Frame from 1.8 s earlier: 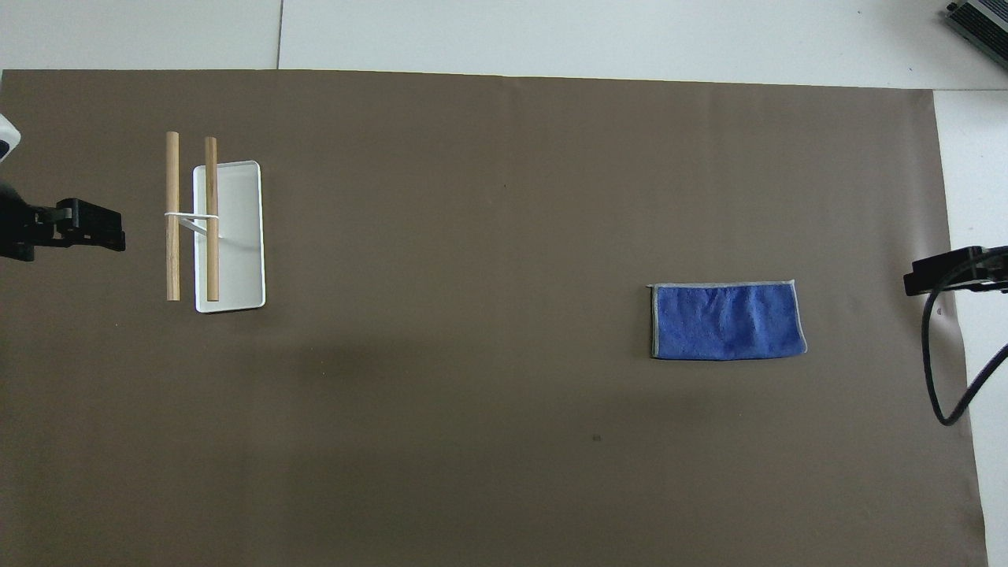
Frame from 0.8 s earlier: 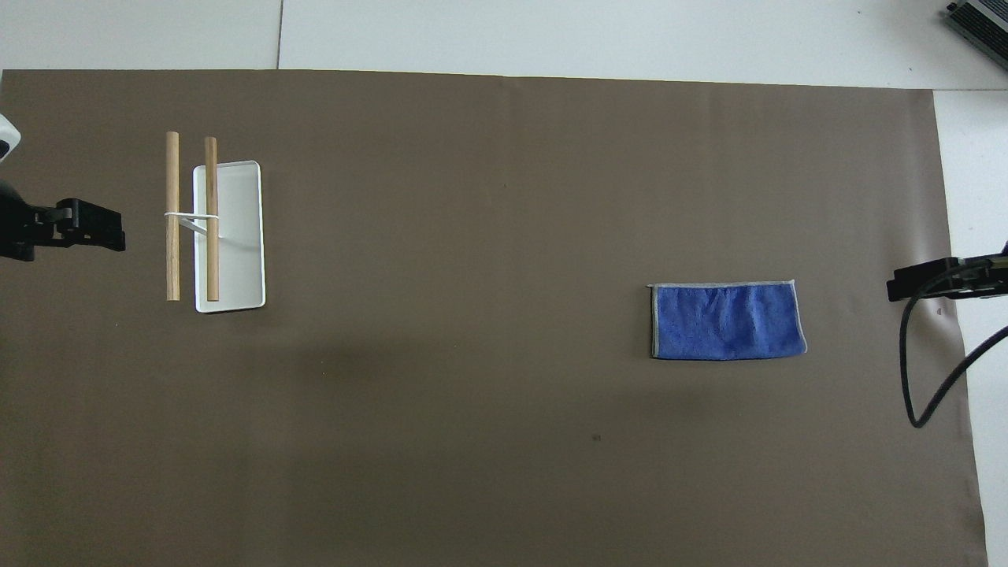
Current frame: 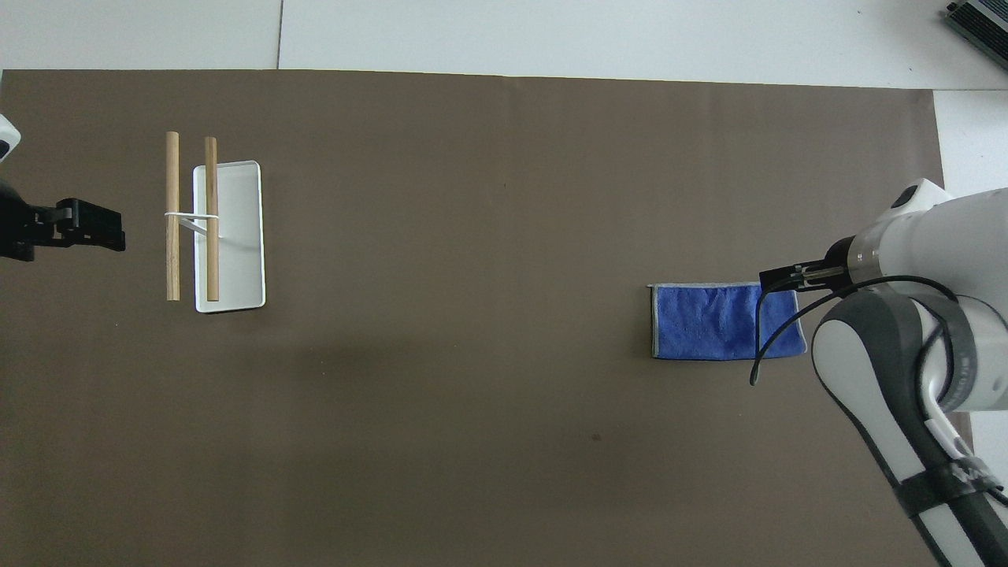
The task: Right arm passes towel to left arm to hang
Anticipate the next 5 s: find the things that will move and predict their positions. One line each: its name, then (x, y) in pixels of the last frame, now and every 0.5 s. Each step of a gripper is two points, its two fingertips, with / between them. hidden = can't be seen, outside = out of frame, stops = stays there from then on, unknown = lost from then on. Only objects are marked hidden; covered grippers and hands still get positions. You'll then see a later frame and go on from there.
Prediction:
blue towel: (728, 320) (728, 320) (728, 320) (728, 320) (725, 320) (718, 317) (705, 286) (670, 255) (576, 254) (471, 259) (430, 262)
robot's left gripper: (115, 239)/(29, 249) (115, 239)/(29, 249) (117, 239)/(31, 249) (116, 239)/(30, 248) (113, 239)/(26, 249) (139, 272)/(57, 281) (189, 241)/(132, 276) (218, 188)/(196, 252) (301, 162)/(300, 229) (349, 137)/(367, 207) (347, 144)/(370, 211)
robot's right gripper: (829, 276)/(766, 283) (776, 293)/(721, 301) (769, 307)/(716, 315) (775, 313)/(723, 320) (764, 315)/(722, 320) (740, 314)/(734, 315) (739, 280)/(733, 281) (679, 247)/(673, 246) (593, 235)/(589, 230) (483, 236)/(480, 228) (454, 239)/(453, 230)

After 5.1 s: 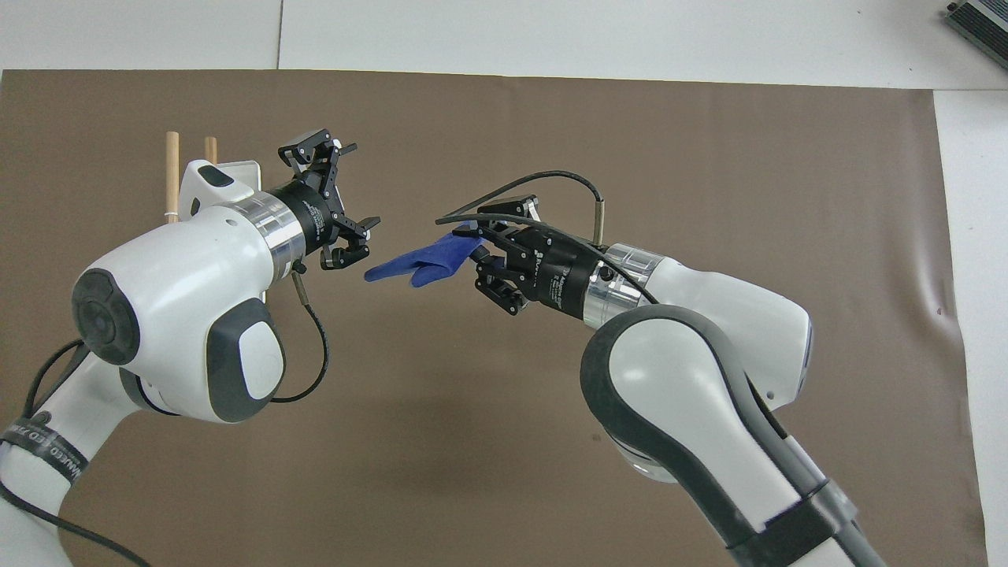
blue towel: (427, 260) (439, 242) (428, 247) (435, 244) (450, 235) (452, 230) (432, 246) (430, 246) (430, 237) (426, 227) (357, 190)
robot's left gripper: (348, 147)/(370, 213) (341, 171)/(354, 239) (342, 166)/(354, 235) (366, 181)/(376, 250) (371, 210)/(374, 278) (370, 206)/(376, 274) (373, 197)/(385, 265) (374, 194)/(385, 248) (381, 211)/(381, 212) (372, 197)/(372, 199) (329, 159)/(329, 160)
robot's right gripper: (453, 237)/(453, 228) (478, 215)/(479, 207) (455, 231)/(456, 222) (451, 233)/(453, 224) (487, 211)/(490, 203) (480, 216)/(483, 208) (458, 232)/(460, 223) (457, 232)/(459, 224) (457, 232)/(459, 224) (464, 233)/(468, 215) (509, 249)/(501, 195)

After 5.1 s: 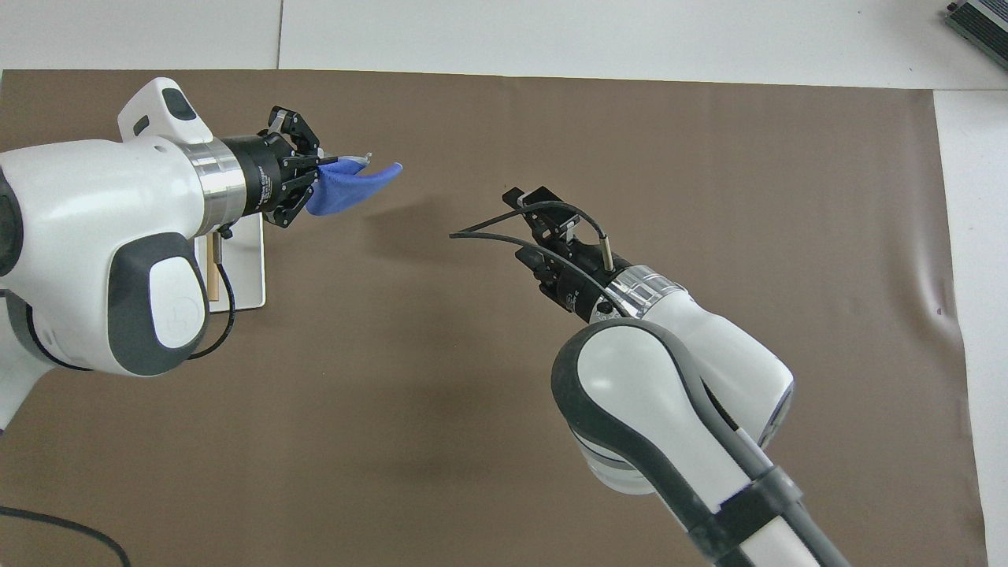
blue towel: (347, 184) (289, 194) (195, 212) (163, 207) (174, 210) (181, 211) (203, 216) stops
robot's left gripper: (328, 157)/(328, 159) (260, 153)/(259, 155) (112, 174)/(112, 175) (47, 175)/(46, 176) (83, 174)/(82, 175) (101, 173)/(99, 177) (86, 133)/(63, 182) (83, 153)/(47, 200) (113, 200)/(58, 234) (93, 240)/(13, 266) (78, 208)/outside
robot's right gripper: (519, 248)/(507, 196) (573, 226)/(536, 198) (630, 206)/(580, 201) (723, 204)/(667, 218) (827, 214)/(762, 225) (908, 244)/(833, 243) (975, 283)/(894, 274) (982, 285)/(899, 276) outside/(928, 278) outside/(924, 282) (1005, 293)/(920, 283)

